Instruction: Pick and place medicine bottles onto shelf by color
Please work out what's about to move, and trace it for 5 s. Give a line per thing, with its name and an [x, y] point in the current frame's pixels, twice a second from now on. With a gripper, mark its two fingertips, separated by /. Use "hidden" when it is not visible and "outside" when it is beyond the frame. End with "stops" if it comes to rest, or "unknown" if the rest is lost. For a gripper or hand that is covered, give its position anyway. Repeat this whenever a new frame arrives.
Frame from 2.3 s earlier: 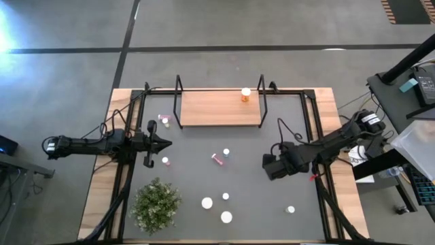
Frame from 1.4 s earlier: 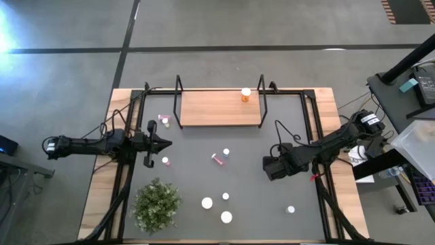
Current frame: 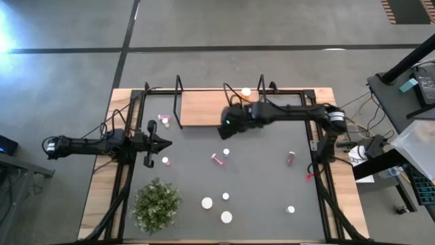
robot's right gripper: [230, 127]/[234, 125] [228, 111]/[231, 109] [230, 104]/[233, 100] [229, 96]/[232, 93] [228, 96]/[230, 93] [228, 96]/[230, 93] [228, 96]/[230, 93] [228, 96]/[230, 93] [228, 97]/[231, 92] [226, 95]/[231, 89] [225, 86]/[230, 79]

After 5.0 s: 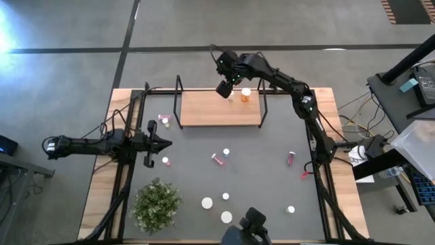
robot's left gripper: [173, 144]/[173, 144] [172, 143]/[172, 143] [136, 125]/[136, 125] [126, 123]/[126, 123] [144, 118]/[144, 118] [158, 116]/[158, 116] [174, 113]/[174, 113] [181, 118]/[181, 118] [195, 132]/[192, 136] [190, 148]/[191, 151] [171, 155]/[174, 157]
robot's right gripper: [225, 86]/[230, 79] [227, 79]/[232, 71] [230, 83]/[236, 75] [233, 87]/[239, 79] [235, 92]/[240, 84] [241, 91]/[246, 83] [249, 89]/[255, 81] [255, 91]/[261, 82] [256, 97]/[262, 88] [254, 108]/[259, 98] [259, 114]/[264, 104]

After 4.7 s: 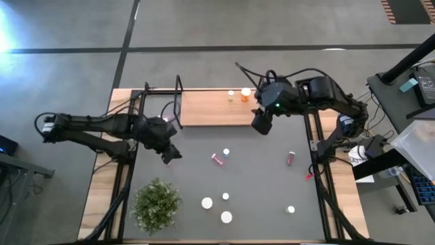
robot's left gripper: [180, 153]/[182, 156] [166, 155]/[171, 157] [167, 157]/[172, 159] [165, 155]/[170, 157] [163, 155]/[168, 158] [163, 156]/[168, 158] [164, 155]/[167, 157] [164, 154]/[168, 156] [164, 157]/[171, 160] [163, 159]/[171, 162] [166, 160]/[170, 162]
robot's right gripper: [254, 110]/[259, 100] [265, 115]/[270, 105] [273, 116]/[278, 106] stops

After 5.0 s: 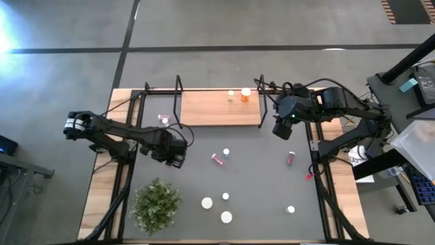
robot's left gripper: [166, 160]/[170, 162] [179, 157]/[183, 158] [202, 146]/[205, 148] [201, 127]/[204, 130] [194, 111]/[197, 114] [195, 101]/[196, 105] [192, 96]/[193, 100] stops

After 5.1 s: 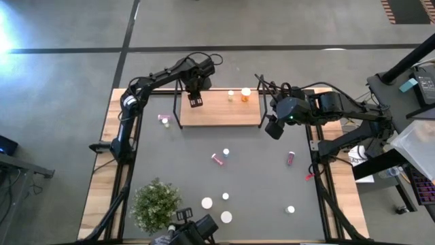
robot's left gripper: [193, 93]/[194, 97] [194, 93]/[195, 97] [193, 92]/[194, 96] [194, 90]/[195, 95] [204, 92]/[206, 97] [221, 119]/[223, 124] [226, 140]/[229, 145] [228, 146]/[229, 152] [229, 152]/[229, 157] [229, 148]/[230, 154] [230, 145]/[232, 152]
robot's right gripper: [267, 115]/[272, 107] [267, 115]/[272, 107] [267, 115]/[273, 107] [267, 116]/[273, 107] [269, 116]/[274, 107] [277, 118]/[282, 109] [280, 119]/[284, 109] [279, 119]/[283, 109] stops

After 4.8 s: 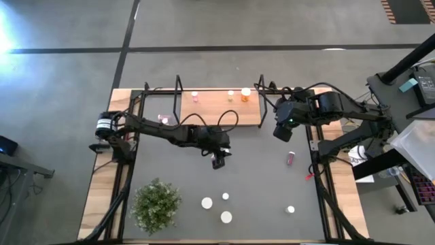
blue bottle with white cap: [226, 153] [226, 153] [226, 153] [226, 153] [227, 152] [231, 146] [231, 128] [223, 109] [217, 101] [214, 98] [211, 96]
robot's left gripper: [231, 147]/[231, 153] [228, 145]/[229, 156] [226, 145]/[227, 155] [227, 145]/[229, 155] [228, 147]/[229, 153] [233, 144]/[234, 148] [233, 123]/[235, 126] [222, 103]/[224, 106] [213, 93]/[216, 96] stops

